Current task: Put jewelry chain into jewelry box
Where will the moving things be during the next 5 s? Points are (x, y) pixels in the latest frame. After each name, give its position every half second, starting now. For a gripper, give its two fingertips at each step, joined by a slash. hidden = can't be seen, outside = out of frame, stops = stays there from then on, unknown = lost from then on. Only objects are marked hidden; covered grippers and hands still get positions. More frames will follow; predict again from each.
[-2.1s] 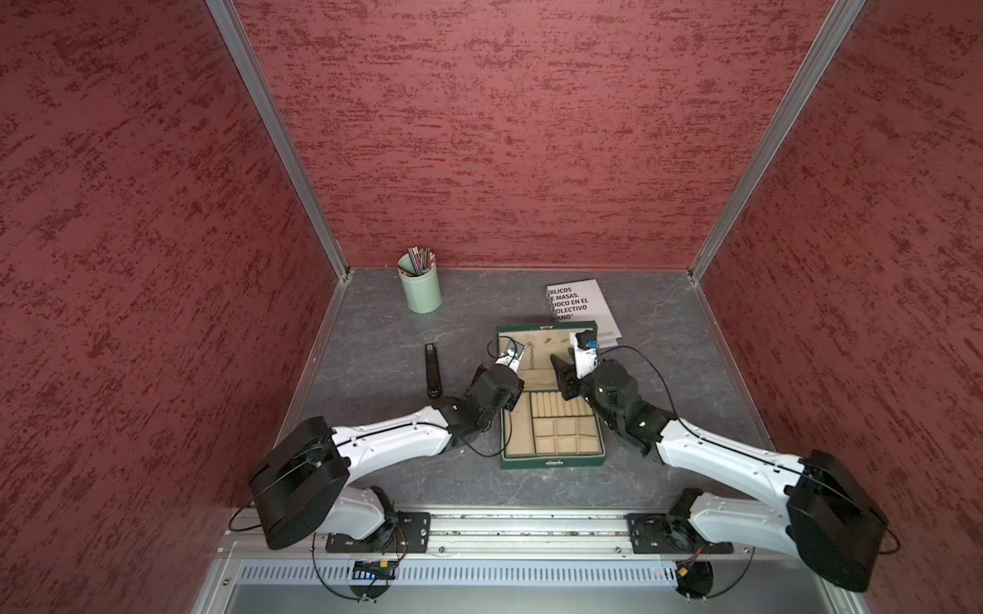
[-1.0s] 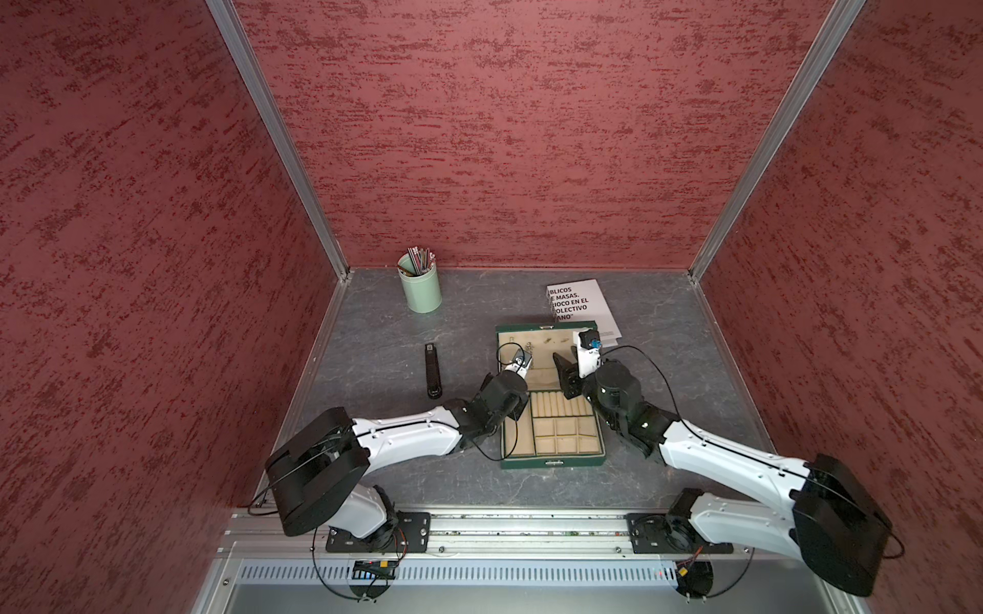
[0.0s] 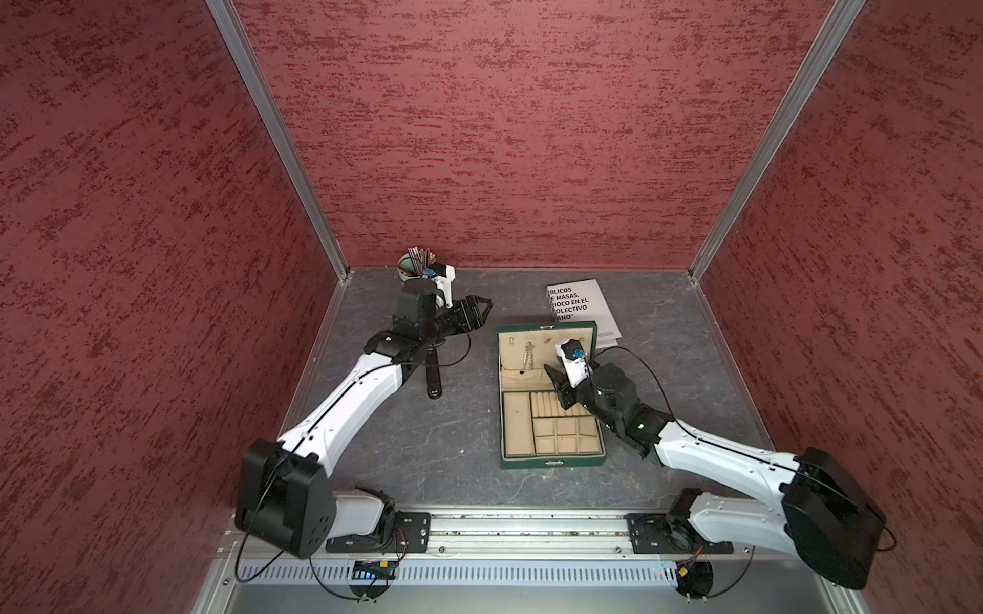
robot's left gripper: (469, 309)/(491, 303) (496, 292)/(508, 284) (504, 302)/(514, 294) (509, 307)/(519, 298) (512, 309)/(522, 301) (515, 312)/(524, 306) (520, 319)/(529, 313) stops
robot's right gripper: (544, 367)/(556, 359) (534, 360)/(538, 352) (533, 357)/(534, 353) (534, 351)/(535, 349) (536, 348)/(538, 343) (536, 344)/(537, 343) (535, 340)/(535, 339) (534, 341)/(536, 336) (548, 354)/(560, 325) (537, 346)/(541, 311) (534, 351)/(534, 316)

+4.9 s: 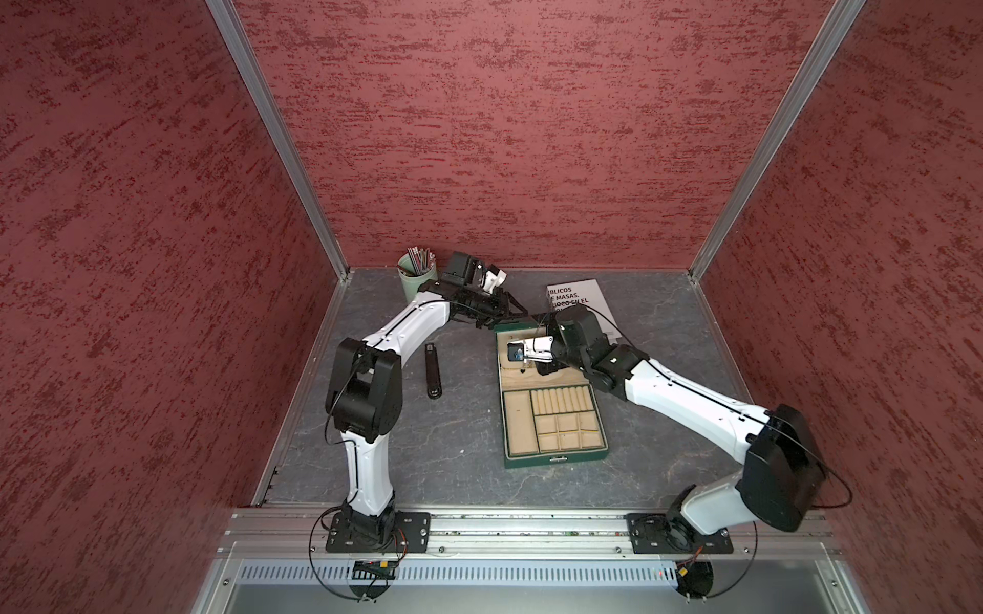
robot's left gripper: (518, 320)/(527, 314) (518, 320)/(527, 314) (519, 320)/(527, 314) (519, 320)/(527, 315) (519, 320)/(527, 315) (519, 320)/(527, 315) (519, 320)/(527, 315) (519, 320)/(527, 315) (518, 320)/(528, 315) (497, 312)/(523, 301) (401, 352)/(440, 345)
robot's right gripper: (534, 351)/(535, 316) (532, 346)/(532, 314) (532, 343)/(532, 315) (532, 342)/(532, 318) (533, 341)/(532, 321) (532, 336)/(532, 322) (532, 335)/(532, 322) (532, 332)/(531, 321) (535, 334)/(537, 307) (565, 312)/(603, 282) (604, 336)/(649, 331)

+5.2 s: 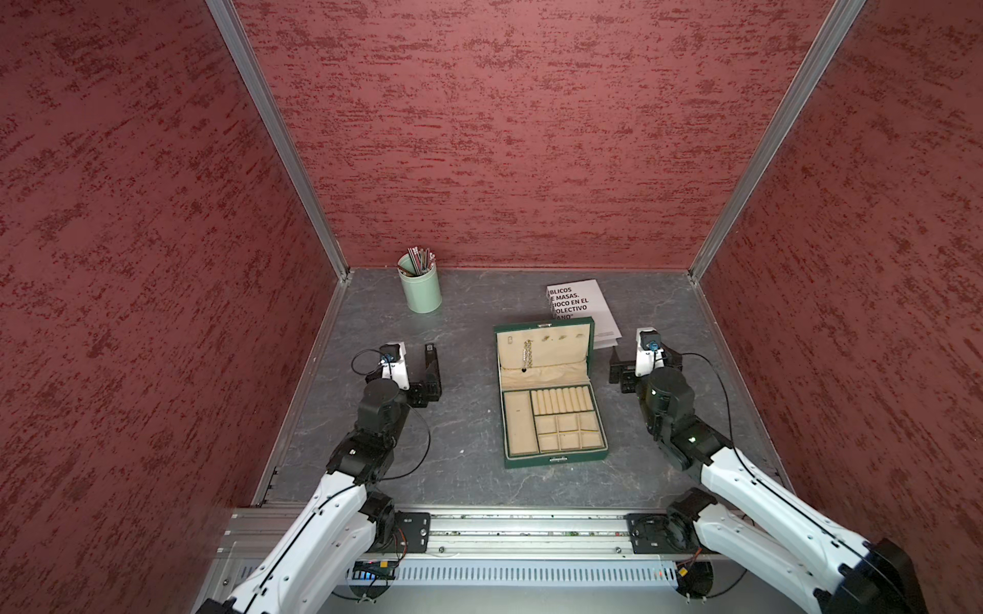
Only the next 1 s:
robot's left gripper: (393, 363)/(434, 363) (389, 358)/(426, 360) (390, 344)/(425, 345)
robot's right gripper: (615, 348)/(658, 344) (641, 356)/(682, 360) (626, 349)/(663, 351)

